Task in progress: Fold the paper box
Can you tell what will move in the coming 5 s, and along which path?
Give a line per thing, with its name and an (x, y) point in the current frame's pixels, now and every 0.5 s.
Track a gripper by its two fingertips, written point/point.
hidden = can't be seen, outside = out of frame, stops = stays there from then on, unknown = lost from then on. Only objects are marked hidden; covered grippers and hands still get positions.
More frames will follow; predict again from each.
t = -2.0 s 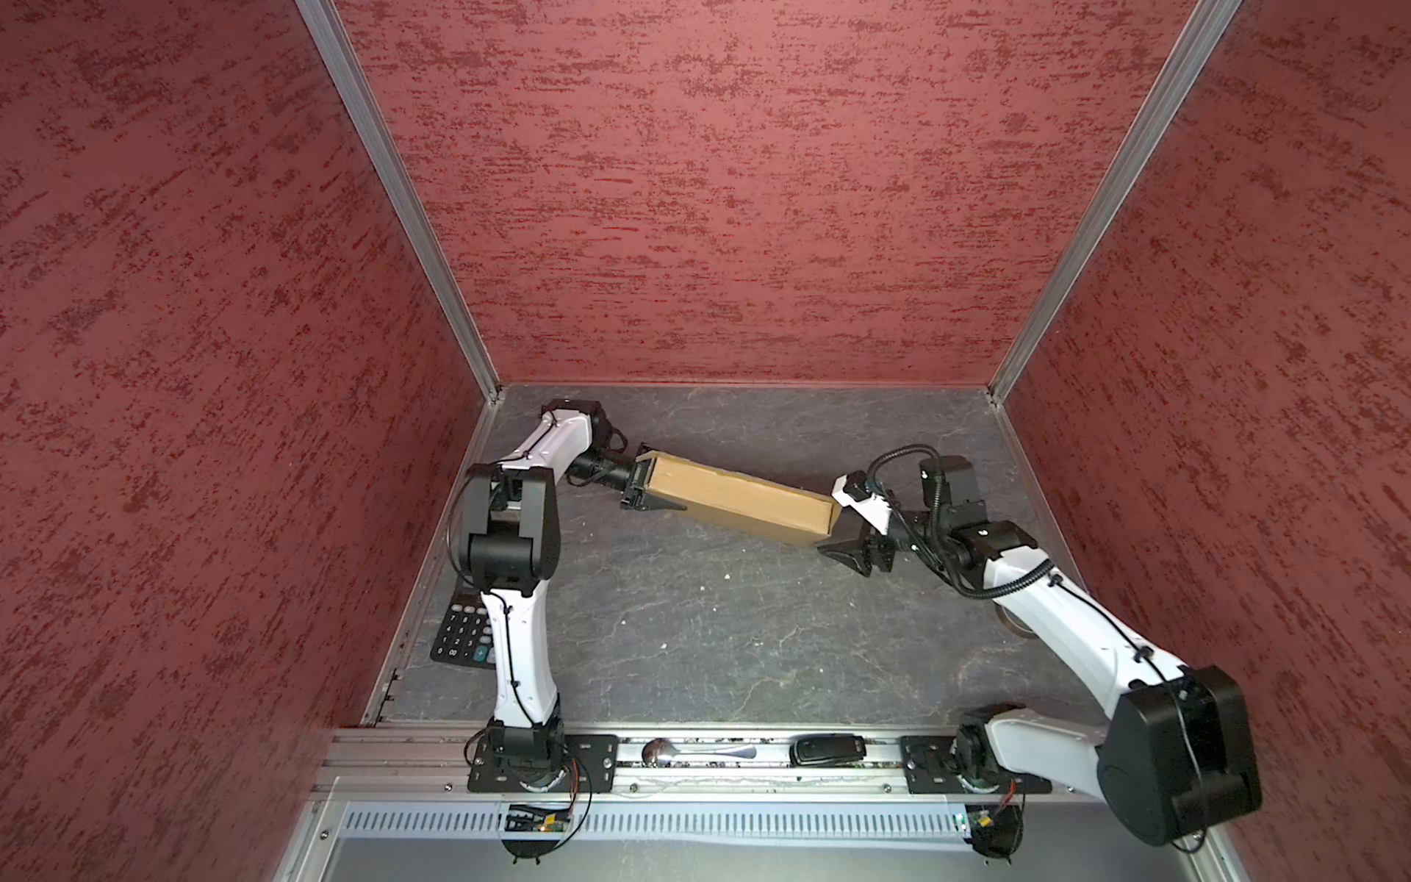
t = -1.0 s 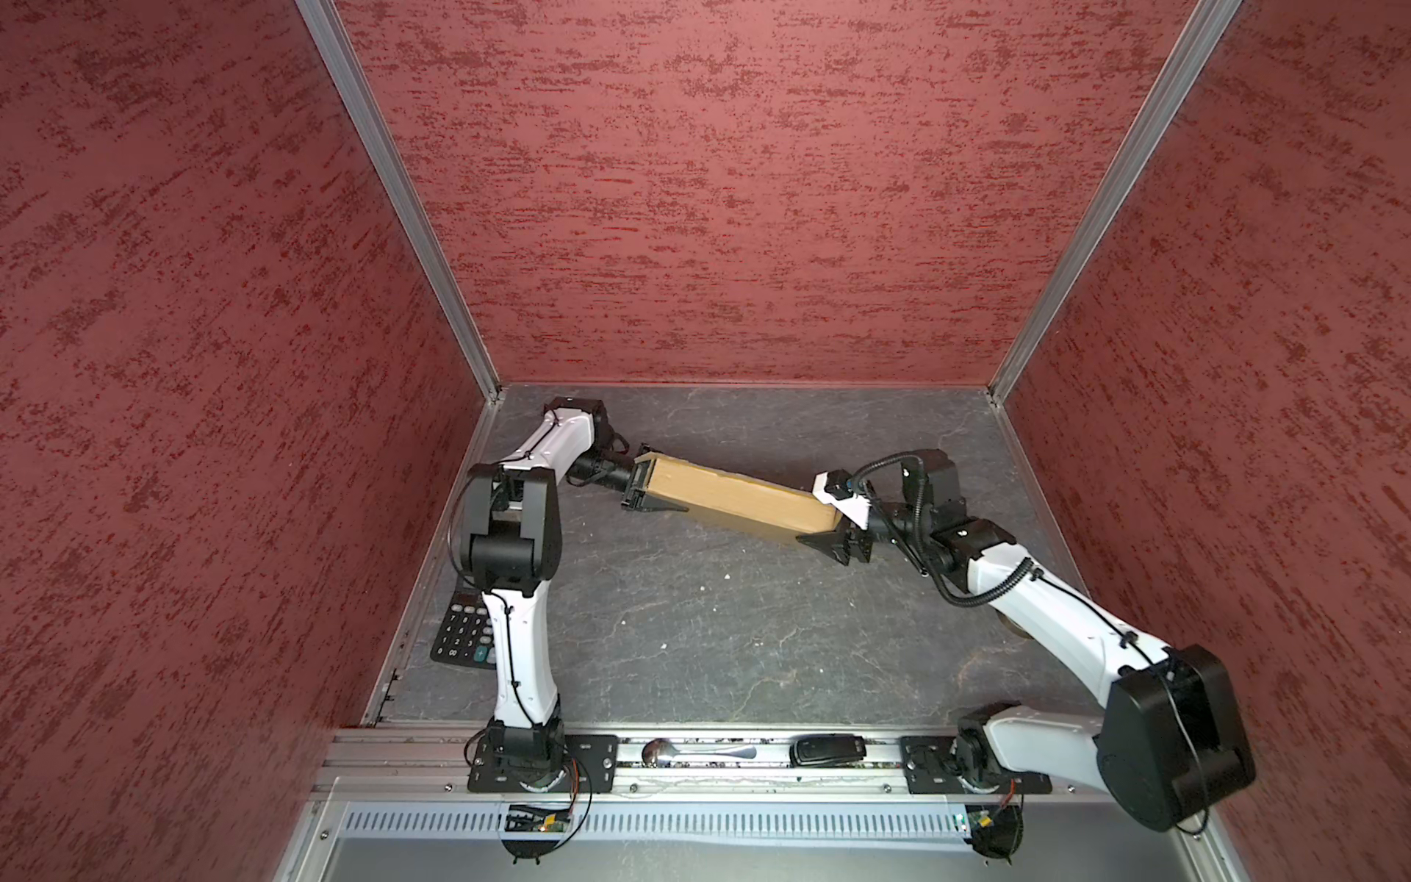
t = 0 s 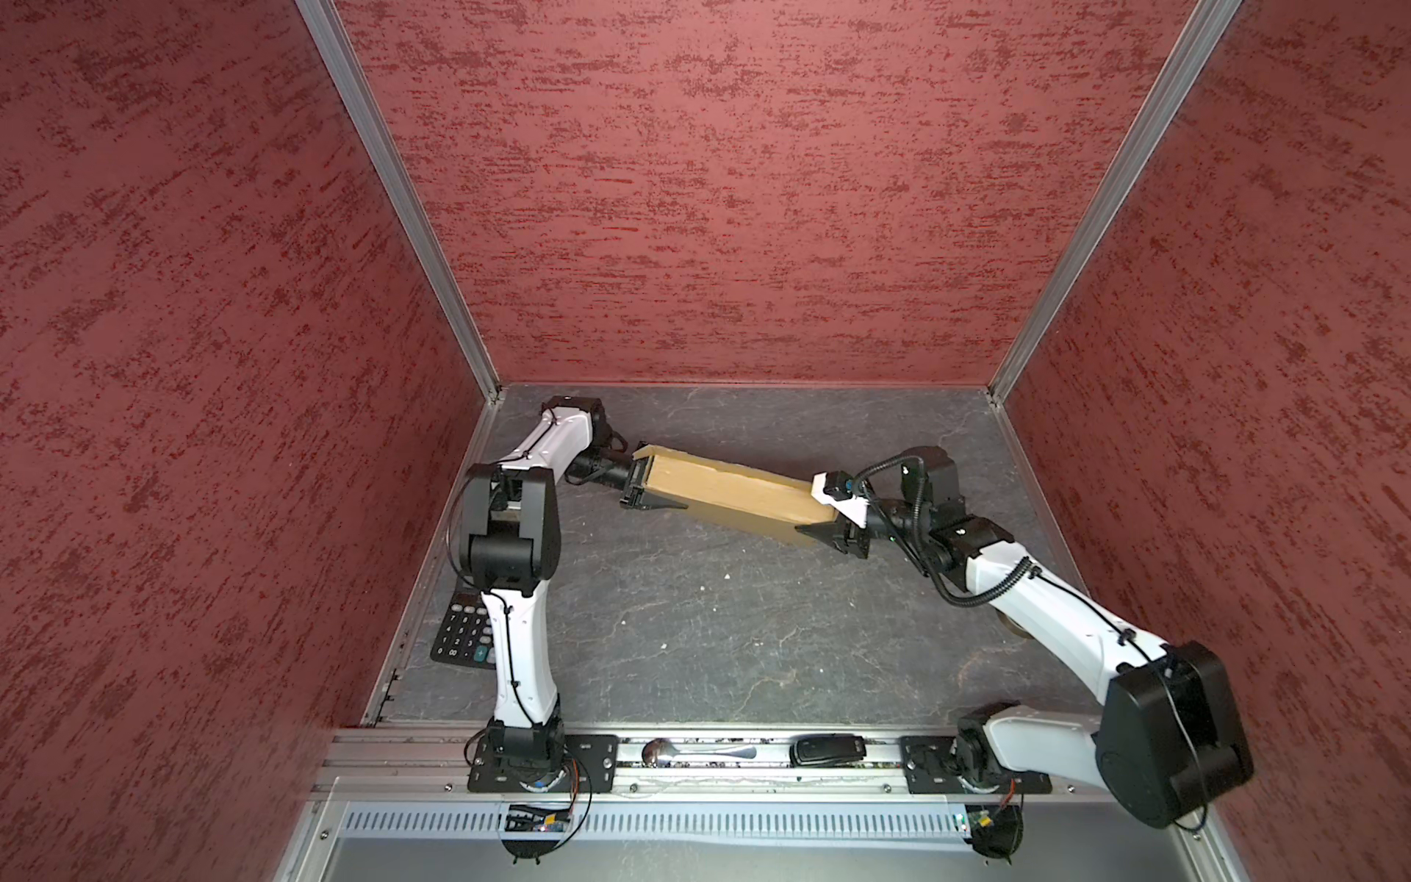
robot's left gripper: (688, 505)/(695, 478) (683, 510)/(694, 470) (631, 495)/(641, 454) (546, 420)/(555, 385) (593, 396)/(616, 367) (610, 405)/(637, 399) (649, 406)/(675, 415) (662, 414)/(688, 423) (664, 425)/(689, 432) (674, 431)/(698, 438) (675, 436)/(700, 441)

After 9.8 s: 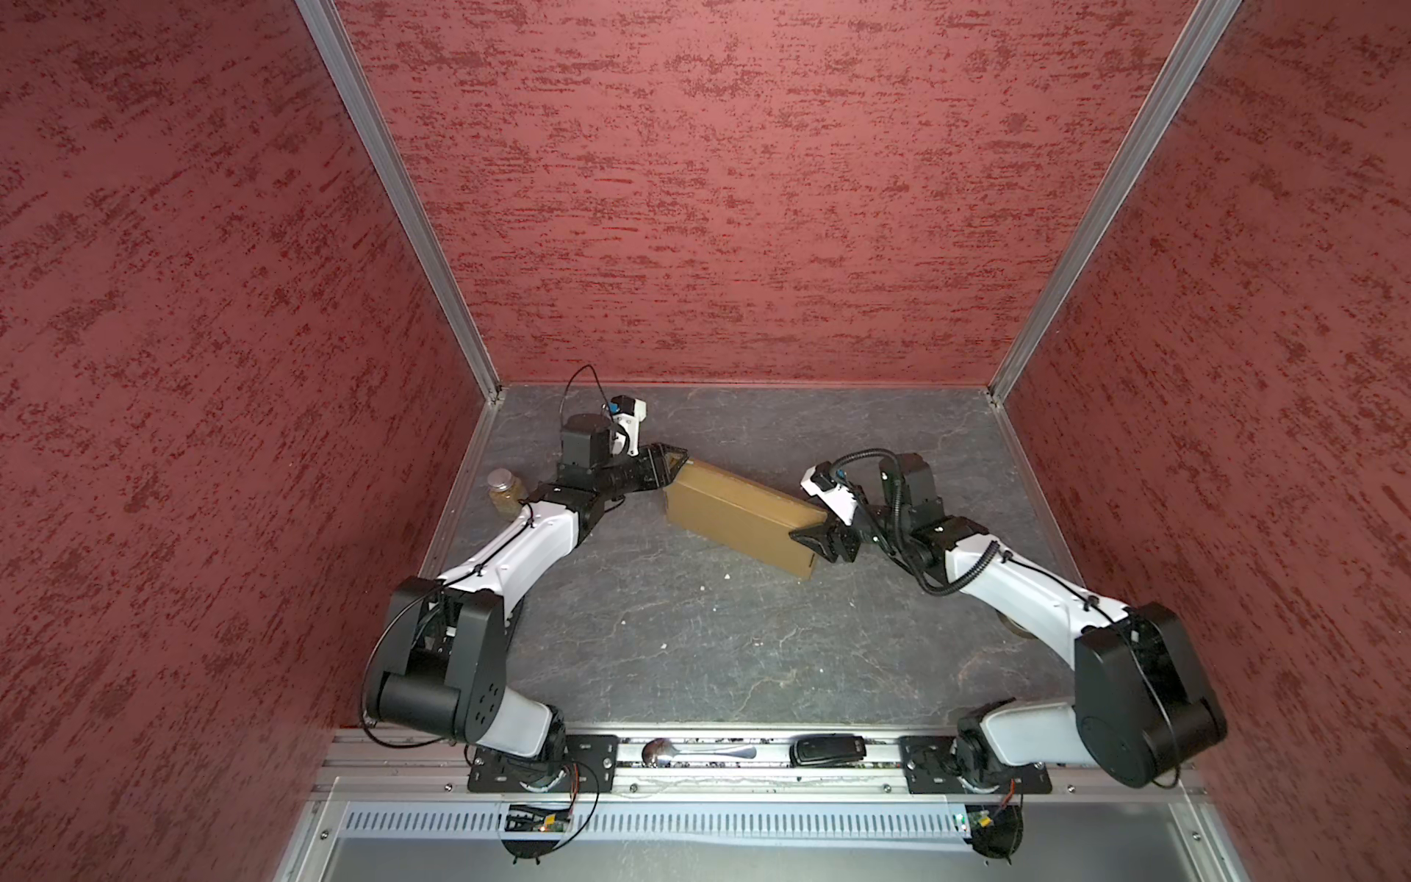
robot's right gripper: (789, 535)/(804, 505) (793, 536)/(808, 502) (799, 532)/(816, 495) (803, 501)/(827, 469) (808, 480)/(831, 467) (826, 475)/(850, 477) (829, 493)/(852, 503) (818, 505)/(841, 516) (811, 509)/(835, 519) (808, 515)/(832, 525) (807, 522)/(831, 532)

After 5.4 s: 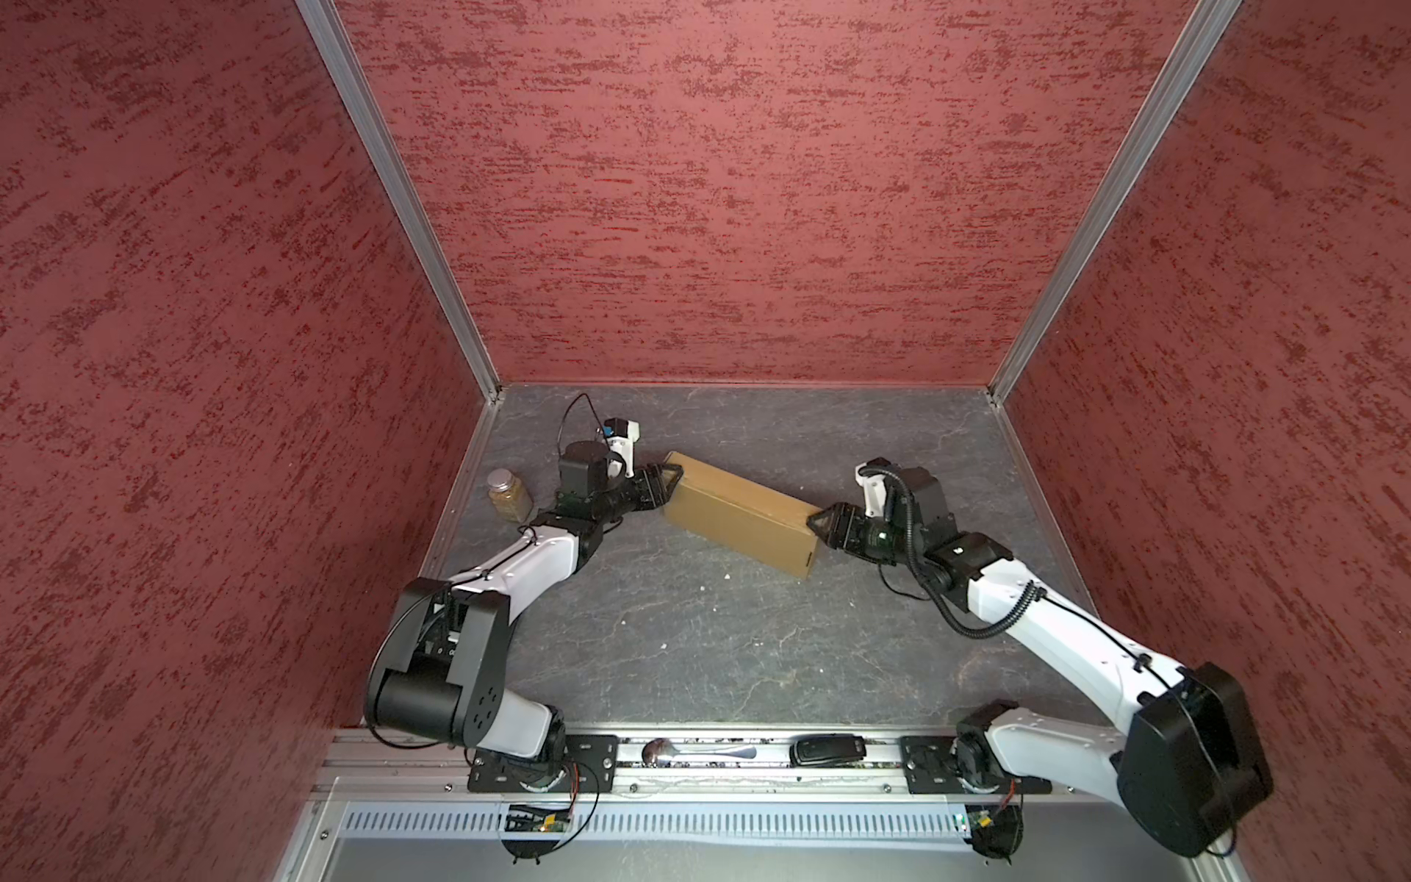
robot's left gripper: (662, 474)/(682, 471) (661, 474)/(682, 471) (660, 475)/(682, 471) (659, 475)/(681, 472) (658, 476)/(679, 472) (650, 481)/(673, 477) (648, 479)/(672, 473) (653, 491)/(676, 486) (647, 502)/(670, 497) (628, 459)/(650, 453) (642, 457)/(660, 451)

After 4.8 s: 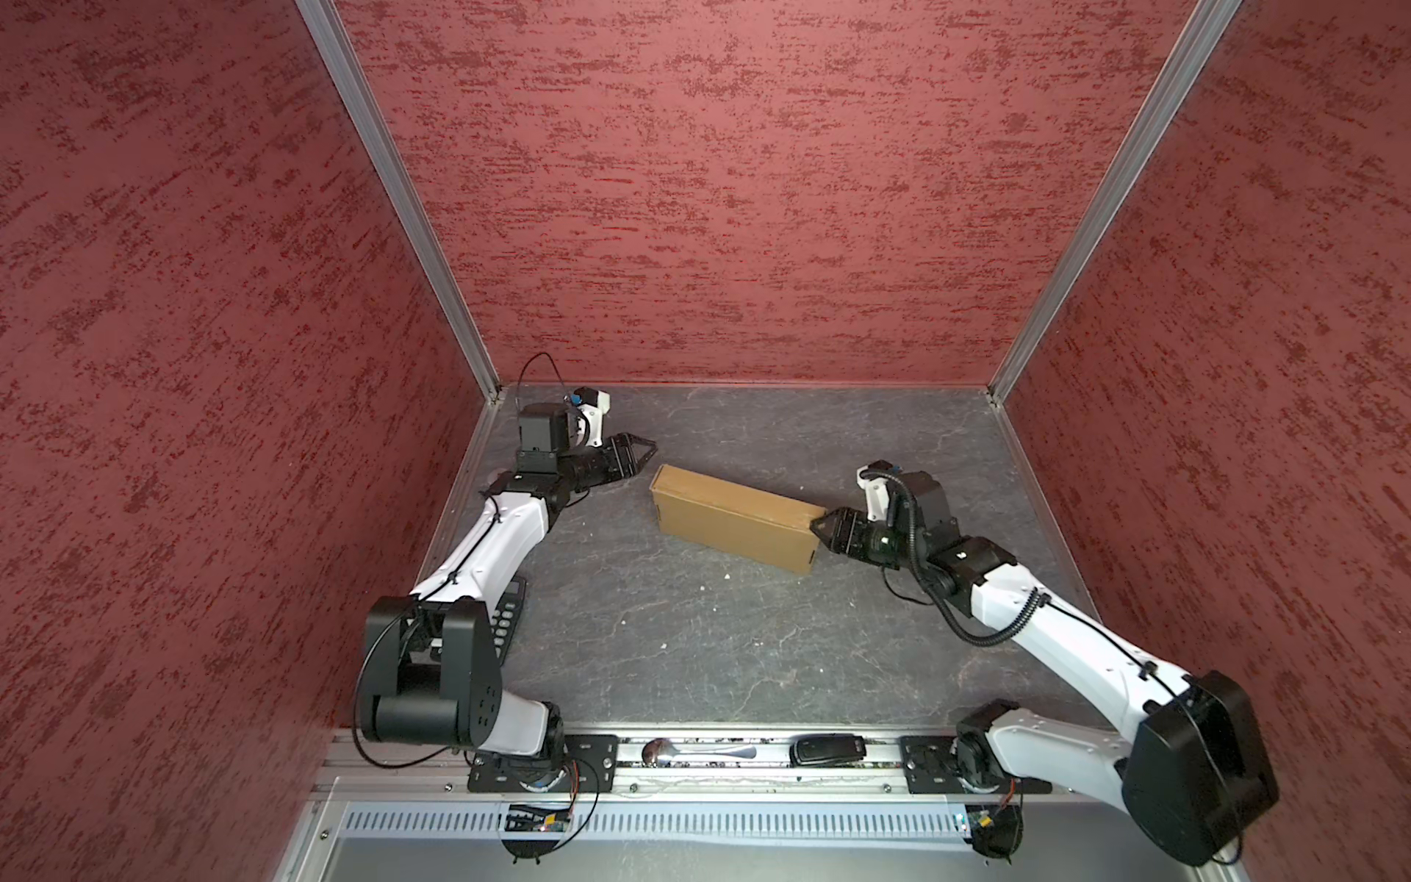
brown cardboard box: (736, 518) (736, 520) (736, 521) (736, 523) (740, 526) (748, 529) (751, 538) (752, 547) (752, 558) stops
robot's left gripper: (635, 453)/(655, 447) (656, 472)/(674, 468) (660, 482)/(678, 478) (655, 494)/(673, 491) (654, 509)/(673, 507) (660, 525)/(679, 523) (664, 558)/(684, 556) (666, 576)/(686, 574) (664, 589)/(688, 585) (641, 579)/(671, 573) (604, 558)/(647, 543)
robot's right gripper: (811, 527)/(835, 534) (809, 524)/(827, 530) (807, 524)/(823, 528) (806, 522)/(821, 525) (809, 525)/(822, 527) (817, 540)/(830, 541) (817, 567)/(834, 568) (816, 580)/(837, 581) (816, 585)/(840, 587) (824, 573)/(850, 575) (834, 550)/(866, 552)

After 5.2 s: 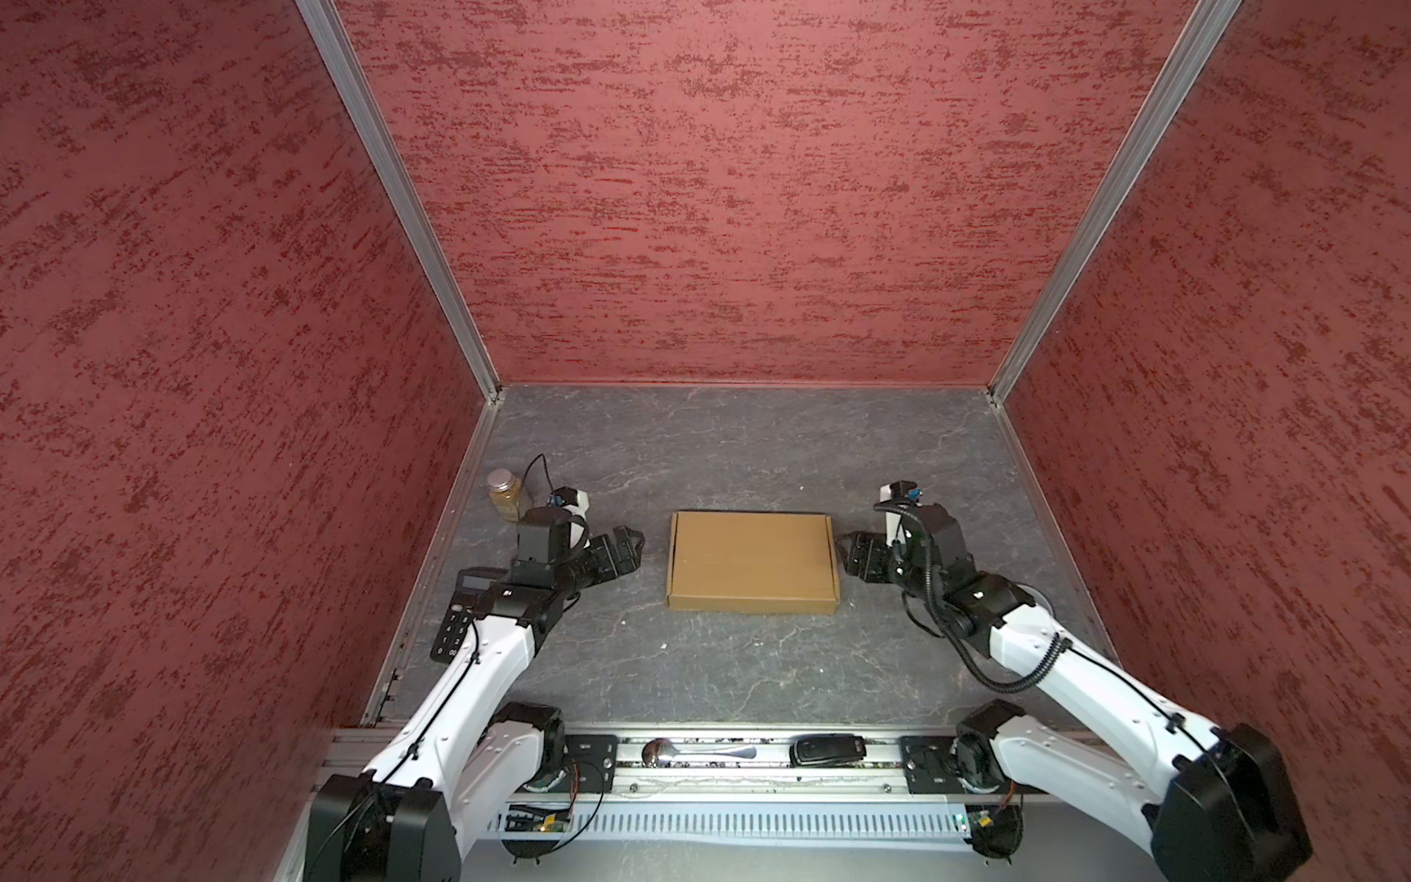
robot's left gripper: (597, 553)/(642, 538) (564, 523)/(616, 511) (545, 518)/(599, 513) (534, 501)/(586, 494) (547, 493)/(597, 489) stops
robot's right gripper: (836, 541)/(873, 543) (843, 520)/(893, 524) (851, 504)/(901, 510) (862, 502)/(914, 509) (878, 507)/(933, 516) (912, 505)/(973, 519) (932, 512)/(991, 530) (941, 502)/(1000, 520) (940, 495)/(998, 513) (934, 497)/(991, 513) (931, 481)/(987, 494)

